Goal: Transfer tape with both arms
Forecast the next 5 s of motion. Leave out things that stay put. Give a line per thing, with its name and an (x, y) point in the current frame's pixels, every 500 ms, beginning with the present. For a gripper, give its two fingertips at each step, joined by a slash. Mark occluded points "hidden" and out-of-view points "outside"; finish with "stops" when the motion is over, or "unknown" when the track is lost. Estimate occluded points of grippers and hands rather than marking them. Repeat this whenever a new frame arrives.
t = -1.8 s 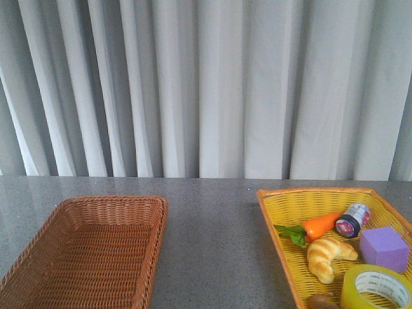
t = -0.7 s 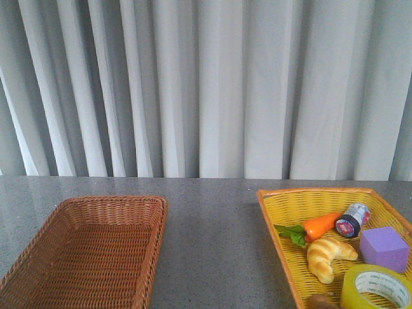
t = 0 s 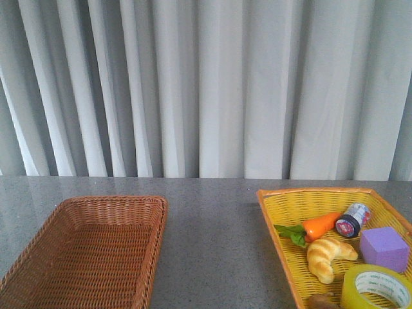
yellow tape roll: (377, 294) (377, 294) (377, 294) (377, 294) (377, 294) (377, 294) (377, 294) (377, 294) (378, 294) (373, 279) (323, 266)
robot's left gripper: outside outside outside outside outside (9, 308)/outside outside stops
robot's right gripper: outside outside outside outside outside outside outside (405, 301)/outside (411, 307)/outside outside (313, 238)/(323, 236)

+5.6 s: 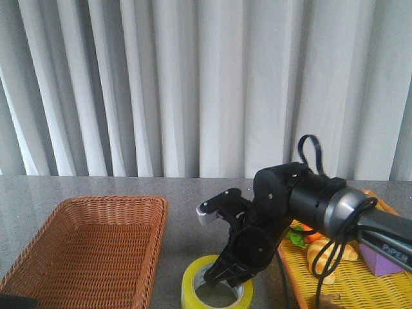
yellow tape roll: (217, 286) (221, 295) (221, 296) (221, 296) (221, 296) (221, 296) (221, 296) (222, 287) (183, 254) (119, 235) (102, 253)
robot's left gripper: outside outside outside (58, 296)/outside (166, 256)/(191, 280) (198, 264)/(220, 284) (204, 284)/(217, 297) (205, 275)/(213, 282) (179, 234)/(187, 240) (93, 213)/(102, 216) (88, 242)/(96, 246)
robot's right gripper: (233, 280)/(241, 275) (230, 265)/(248, 253) (282, 256)/(301, 244) outside outside stops

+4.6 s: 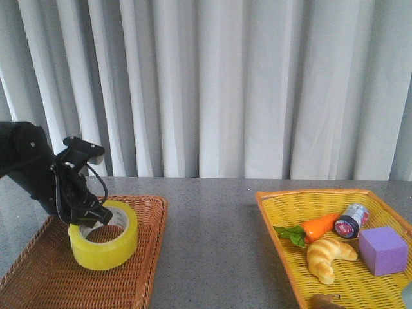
yellow tape roll: (103, 235) (102, 259) (102, 263) stops
robot's left gripper: (88, 220)/(97, 223) (87, 241)/(96, 246) (70, 219)/(92, 227) (13, 201)/(43, 209) outside outside outside outside outside outside outside

